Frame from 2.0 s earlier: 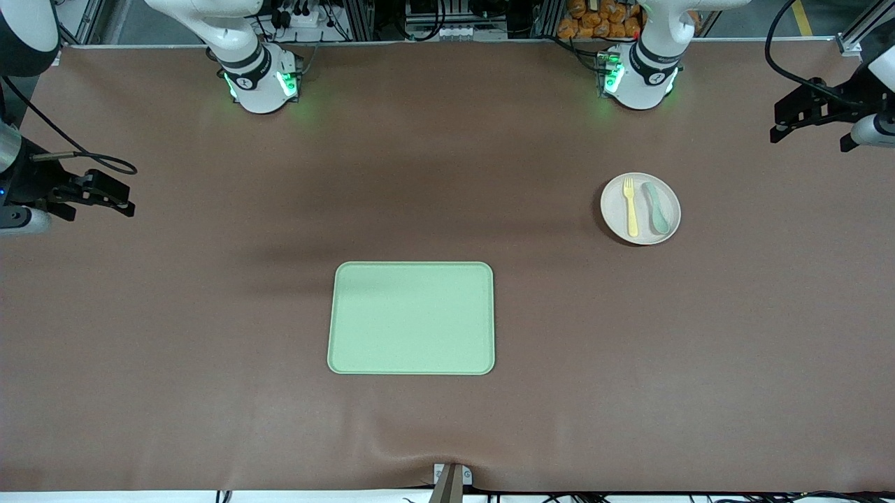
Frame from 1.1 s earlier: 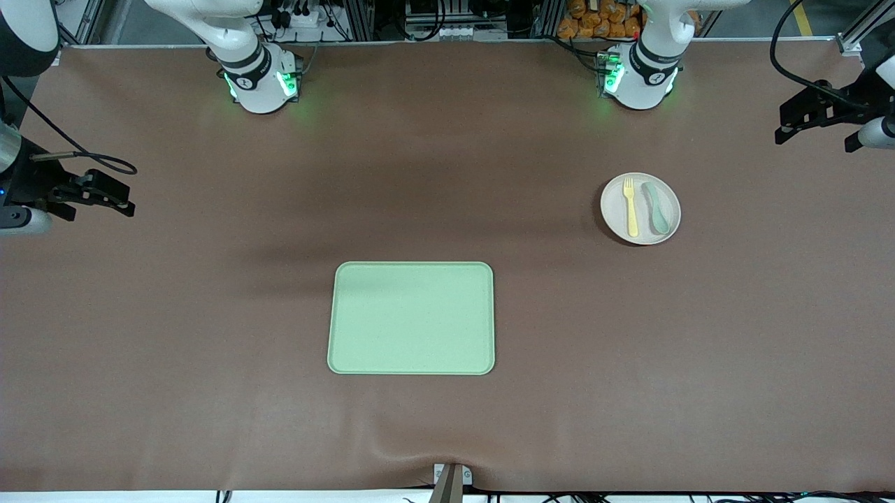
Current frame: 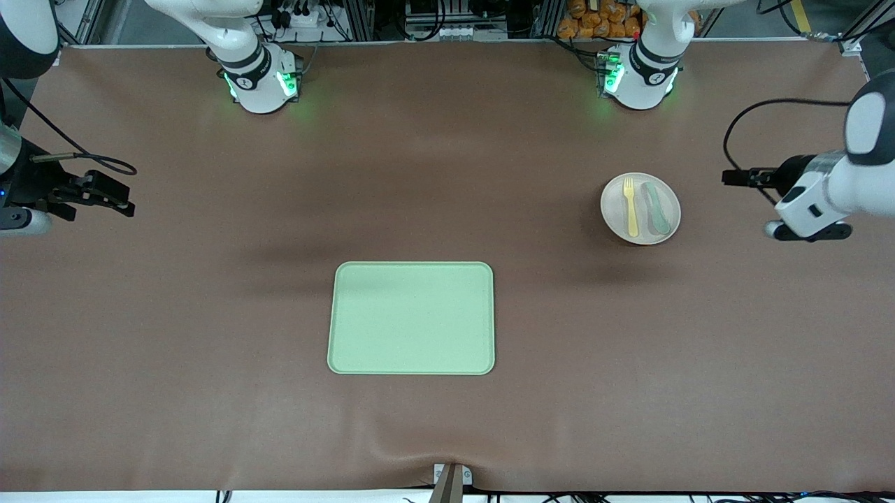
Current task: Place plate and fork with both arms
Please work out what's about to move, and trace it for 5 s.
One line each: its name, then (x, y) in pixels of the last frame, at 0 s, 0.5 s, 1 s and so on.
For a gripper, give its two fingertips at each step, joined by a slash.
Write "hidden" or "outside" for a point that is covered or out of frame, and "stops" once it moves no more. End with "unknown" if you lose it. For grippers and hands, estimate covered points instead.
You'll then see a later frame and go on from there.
beige round plate: (640, 208) (640, 208) (640, 208) (640, 208) (640, 208) (642, 207) (645, 206) (645, 212) (652, 232) (658, 248) (625, 270)
yellow fork: (631, 207) (631, 207) (631, 207) (631, 207) (631, 207) (633, 205) (637, 203) (636, 209) (635, 231) (640, 247) (606, 270)
grey-green spoon: (656, 208) (656, 208) (656, 208) (656, 208) (656, 208) (658, 208) (662, 209) (662, 215) (671, 232) (681, 247) (648, 266)
robot's left gripper: (724, 177)/(769, 176) (688, 197)/(725, 195) (682, 205)/(716, 203) (667, 210)/(700, 208) (664, 205)/(697, 203) (665, 202)/(690, 202) (675, 205)/(679, 205) (680, 211)/(682, 211) (691, 225)/(693, 225) (700, 238)/(702, 238) (673, 253)/(674, 252)

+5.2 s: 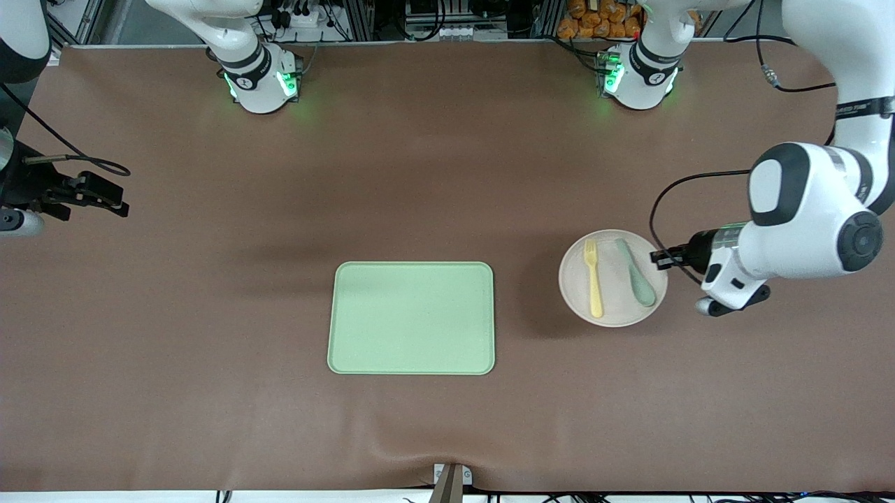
beige round plate: (613, 278) (545, 293) (496, 316) (459, 321) (438, 319) (422, 318) (412, 316) stops
yellow fork: (593, 278) (527, 296) (481, 320) (445, 325) (424, 323) (410, 323) (401, 323) (401, 327) stops
grey-green spoon: (636, 272) (566, 285) (516, 305) (477, 309) (456, 306) (439, 305) (429, 303) (420, 300) (415, 298) stops
robot's left gripper: (654, 257)/(656, 257) (579, 267)/(581, 266) (527, 285)/(529, 284) (487, 288)/(489, 287) (463, 286)/(464, 285) (447, 286)/(448, 285) (436, 288)/(441, 284) (434, 302)/(462, 286) (511, 316)/(544, 290) (621, 314)/(657, 290) (724, 275)/(769, 259)
robot's right gripper: (71, 214)/(125, 211) (70, 214)/(124, 211) (70, 213)/(124, 210) (70, 213)/(124, 210) (67, 213)/(121, 211) (69, 215)/(122, 212) (69, 214)/(123, 211) (73, 212)/(126, 209) (100, 215)/(153, 209) (176, 254)/(225, 246) (256, 286)/(302, 283)

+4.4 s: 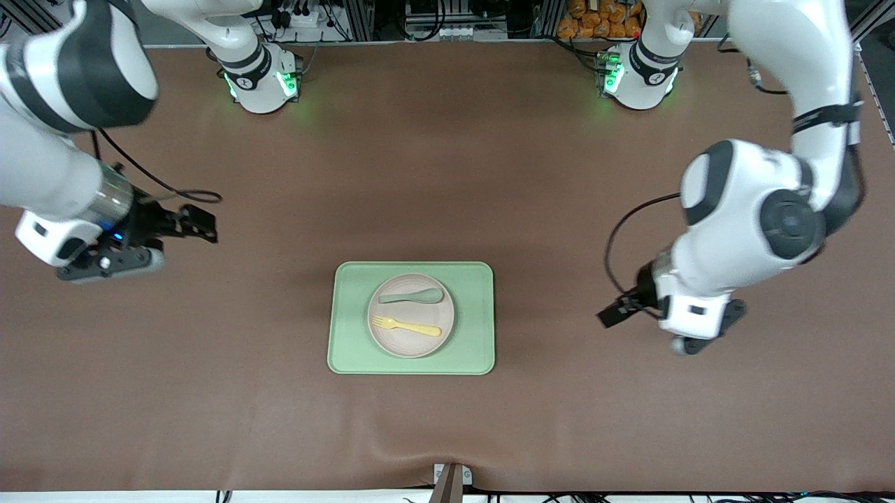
robot's left gripper: (605, 317)/(641, 292) (716, 279)/(759, 262) (755, 236)/(811, 231) (760, 222)/(818, 222) (754, 221)/(813, 222) (760, 201)/(822, 206) (772, 163)/(837, 170) (775, 155)/(840, 161) (772, 155)/(836, 162) (763, 155)/(826, 163) (763, 155)/(826, 163)
robot's right gripper: (165, 247)/(215, 238) (246, 284)/(291, 281) (319, 317)/(361, 311) (344, 327)/(385, 319) (351, 335)/(391, 323) (371, 349)/(406, 326) (380, 348)/(410, 321) (388, 345)/(412, 318) (397, 339)/(416, 314) stops

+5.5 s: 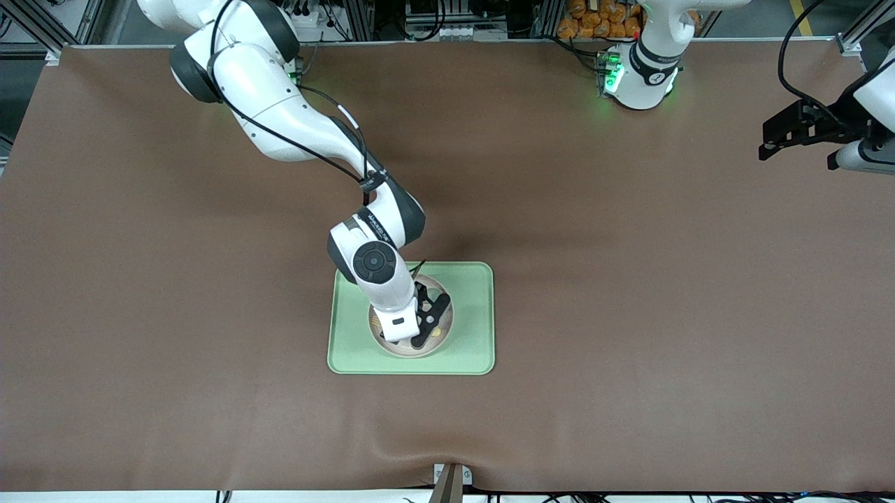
yellow fork: (407, 327) (407, 328) (408, 328) (408, 328) (408, 328) (409, 329) (409, 335) (405, 340) (395, 341) (379, 338) (354, 334)
grey-green spoon: (411, 296) (411, 297) (410, 299) (410, 299) (410, 299) (409, 301) (405, 306) (401, 311) stops
robot's right gripper: (402, 333)/(417, 310) (407, 329)/(418, 312) (412, 325)/(416, 319) (412, 325)/(416, 319) (413, 325)/(417, 319) (414, 329)/(418, 323) (409, 337)/(413, 332) (407, 346)/(412, 340) (402, 349)/(407, 342) (379, 340)/(384, 334) (334, 334)/(340, 330)

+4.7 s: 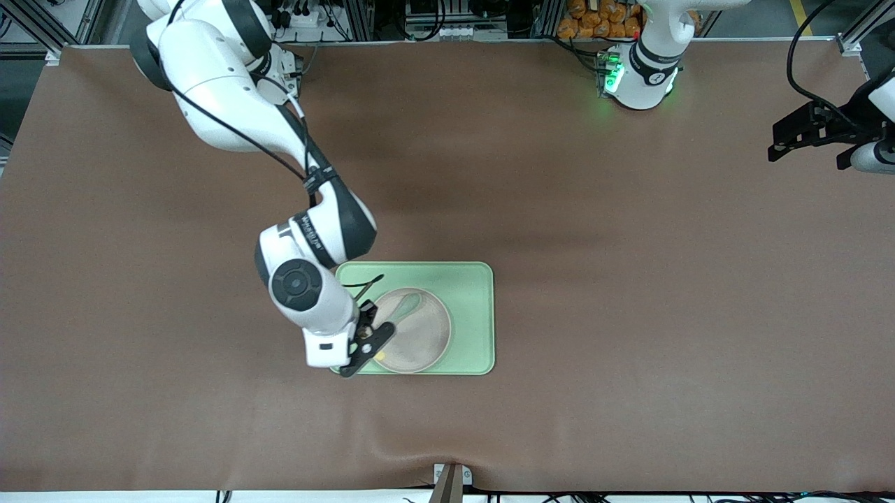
yellow fork: (362, 337) (347, 331) stops
robot's right gripper: (356, 338)/(361, 333) (340, 325)/(348, 323) (346, 325)/(353, 325) (333, 327)/(358, 327) (292, 335)/(333, 337) (239, 334)/(282, 340) (197, 321)/(241, 328) (106, 265)/(156, 269) (59, 201)/(117, 200) (74, 187)/(131, 188) (72, 185)/(132, 186)

